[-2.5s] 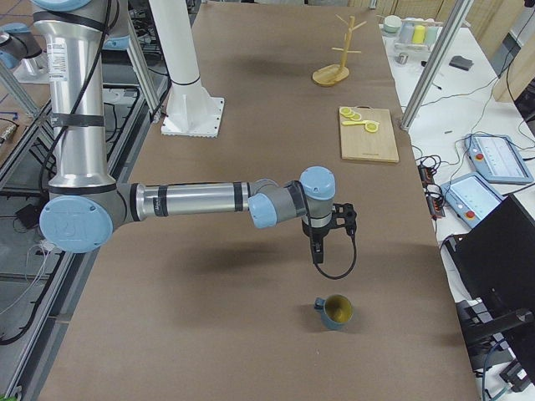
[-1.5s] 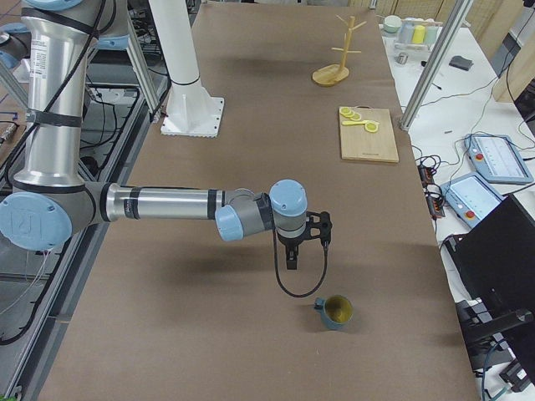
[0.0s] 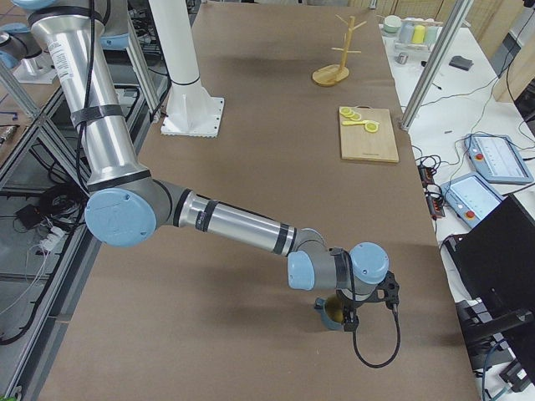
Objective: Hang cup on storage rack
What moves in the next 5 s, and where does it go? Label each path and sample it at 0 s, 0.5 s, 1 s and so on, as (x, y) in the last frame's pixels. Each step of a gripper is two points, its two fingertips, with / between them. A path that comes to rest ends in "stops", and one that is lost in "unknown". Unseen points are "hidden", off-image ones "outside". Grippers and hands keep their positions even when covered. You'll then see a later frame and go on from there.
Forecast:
blue cup with yellow interior: (336, 312) (336, 312) (336, 312) (336, 312) (341, 281) (346, 248) (328, 189) (303, 122) (295, 111) (289, 110) (286, 109)
robot's left gripper: outside/(300, 2) outside/(300, 2) outside/(300, 2) outside/(300, 2) outside/(300, 2) outside/(300, 2) outside/(302, 1) outside/(306, 2) (309, 4)/(307, 9) (308, 6)/(307, 11) (308, 10)/(305, 15)
robot's right gripper: (342, 290)/(346, 321) (336, 302)/(340, 334) (334, 310)/(337, 338) (332, 312)/(334, 335) (334, 317)/(334, 320) (350, 264)/(350, 266) (331, 186)/(331, 187) (301, 123)/(301, 124) (282, 101)/(281, 102) (281, 107)/(280, 107) (289, 97)/(279, 103)

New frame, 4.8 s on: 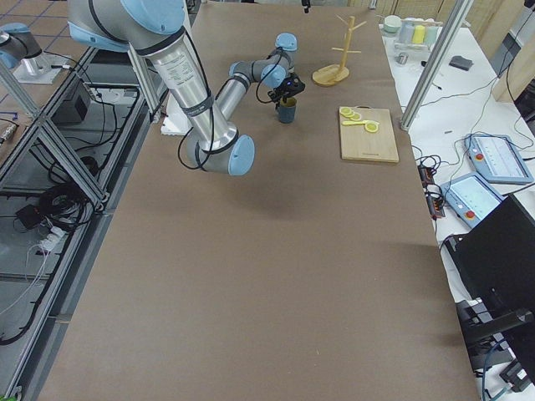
blue cup with yellow interior: (286, 109) (286, 109) (286, 109) (286, 109) (286, 109) (286, 109) (286, 109) (286, 109) (286, 109) (295, 99) (308, 85)
robot's left gripper: (308, 7)/(306, 12) (304, 17)/(301, 20) (298, 33)/(292, 33) (291, 59)/(282, 61) (275, 80)/(266, 86) (274, 94)/(264, 101) (280, 93)/(270, 101) (283, 99)/(274, 107) (283, 103)/(276, 109) (282, 105)/(279, 107) (296, 91)/(294, 92)
robot's right gripper: (284, 103)/(278, 106) (304, 98)/(288, 107) (313, 126)/(299, 139) (320, 143)/(311, 158) (326, 148)/(318, 164) stops

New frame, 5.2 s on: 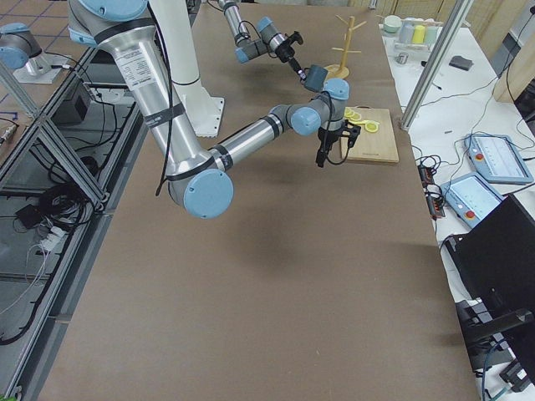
blue cup with yellow interior: (314, 79) (331, 62) (347, 45) (356, 37) stops
robot's left gripper: (305, 80)/(304, 79) (328, 52)/(329, 49) (344, 38)/(346, 34) (345, 33)/(348, 29) (346, 30)/(348, 26) (343, 31)/(350, 20) (339, 26)/(351, 9) (328, 9)/outside outside outside outside
robot's right gripper: (328, 150)/(321, 166) (330, 151)/(323, 167) (330, 151)/(323, 167) (329, 151)/(322, 167) (328, 151)/(321, 166) (329, 149)/(322, 165) (329, 147)/(322, 163) (331, 147)/(325, 162) (339, 147)/(332, 164) (345, 165)/(341, 184) (343, 193)/(341, 215)

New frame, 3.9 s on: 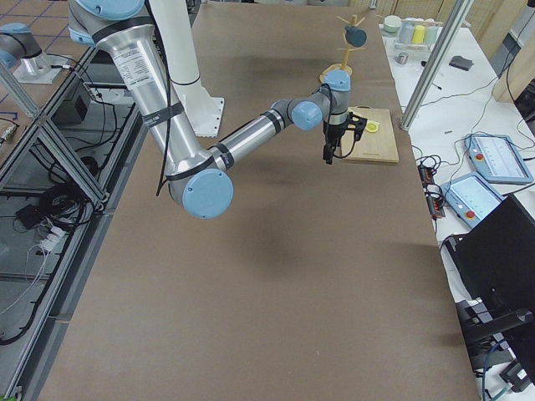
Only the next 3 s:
robot's left gripper: (324, 0)/outside outside outside outside outside outside/(309, 1) outside/(297, 5)
robot's right gripper: (336, 147)/(329, 163) (345, 157)/(339, 176) (344, 185)/(341, 207) (338, 208)/(338, 231) (330, 232)/(330, 259) (319, 245)/(318, 272) (309, 247)/(308, 275)

